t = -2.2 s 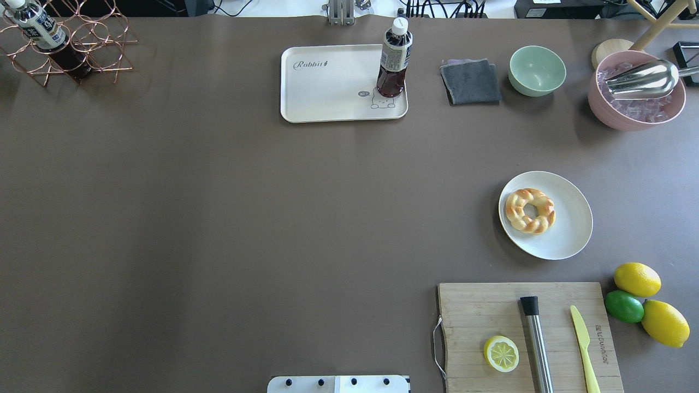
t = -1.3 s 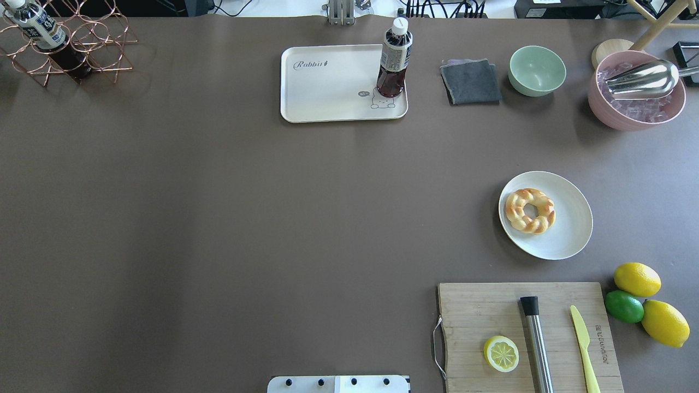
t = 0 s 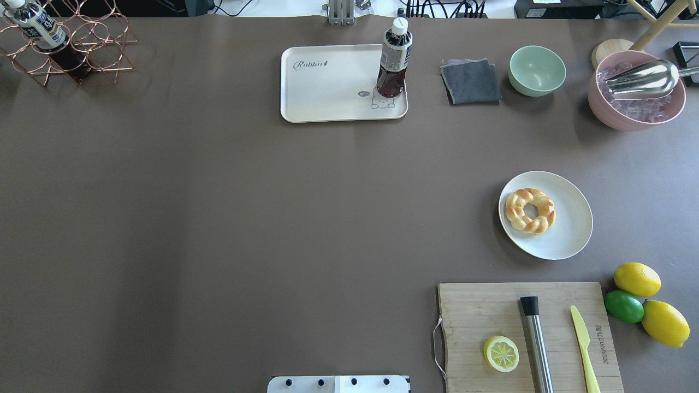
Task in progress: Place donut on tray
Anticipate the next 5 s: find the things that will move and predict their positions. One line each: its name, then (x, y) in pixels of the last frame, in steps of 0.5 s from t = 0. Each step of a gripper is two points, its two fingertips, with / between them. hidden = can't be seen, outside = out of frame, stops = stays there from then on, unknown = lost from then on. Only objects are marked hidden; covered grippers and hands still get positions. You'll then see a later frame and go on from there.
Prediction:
white round plate: (545, 215) (545, 215) (545, 215) (545, 215) (545, 215) (545, 215) (545, 215) (542, 214) (537, 213) (505, 187) (435, 168)
golden twisted donut: (530, 211) (530, 211) (530, 211) (530, 211) (530, 211) (530, 211) (530, 211) (527, 211) (521, 211) (488, 187) (421, 167)
robot's right gripper: outside outside outside outside outside (671, 179)/outside (584, 183)/(621, 190) (563, 194)/(593, 201) (568, 200)/(574, 202) (552, 191)/(553, 191) (480, 176)/(481, 177)

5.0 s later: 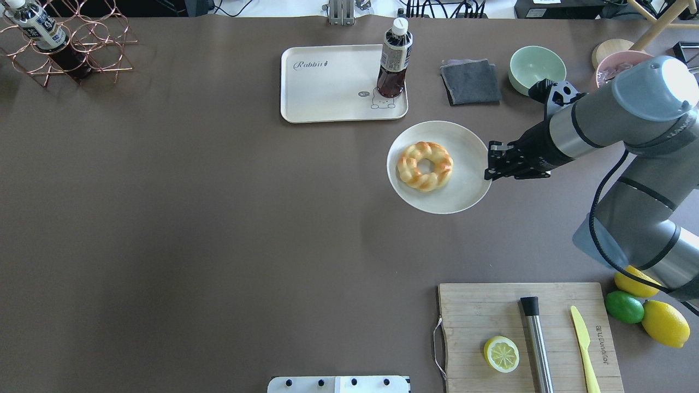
white round plate: (439, 167) (362, 182) (340, 186) (322, 188) (317, 189) (313, 191) (314, 165) (314, 136) (315, 94) (318, 76) (323, 78)
golden twisted donut: (425, 166) (350, 178) (327, 181) (309, 183) (303, 184) (299, 186) (305, 156) (312, 123) (313, 82) (316, 66) (322, 67)
robot's left gripper: outside (53, 147)/(96, 139) (185, 179)/(228, 165) (232, 203)/(271, 188) (245, 202)/(270, 191) (258, 198)/(264, 196) (263, 194)/(265, 194) (263, 157)/(264, 156) (271, 107)/(272, 106) (279, 87)/(280, 86) (286, 94)/(287, 93)
robot's right gripper: (484, 176)/(485, 176) (409, 196)/(410, 197) (375, 205)/(377, 206) (372, 206)/(374, 207) (371, 206)/(373, 206) (367, 205)/(368, 206) (364, 197)/(379, 204) (412, 170)/(455, 193) (494, 180)/(539, 192) (580, 195)/(627, 196) (634, 204)/(680, 198)

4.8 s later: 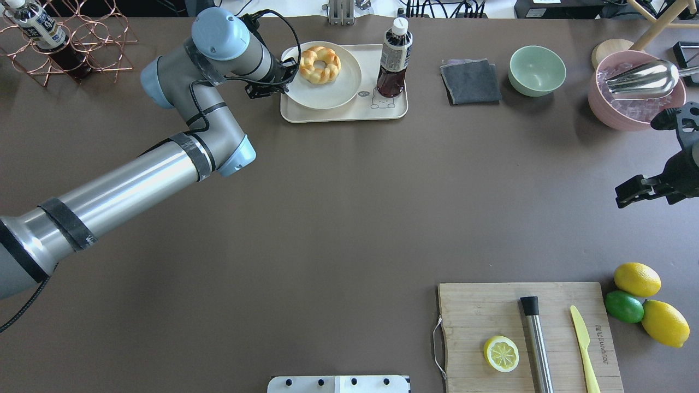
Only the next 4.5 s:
robot's left gripper: (282, 90)/(283, 90) (288, 96)/(289, 95) (272, 94)/(297, 81) (177, 107)/(218, 103) (22, 124)/(68, 138) outside outside outside stops
robot's right gripper: (619, 203)/(666, 200) (658, 202)/outside (675, 196)/outside outside outside outside outside outside outside outside

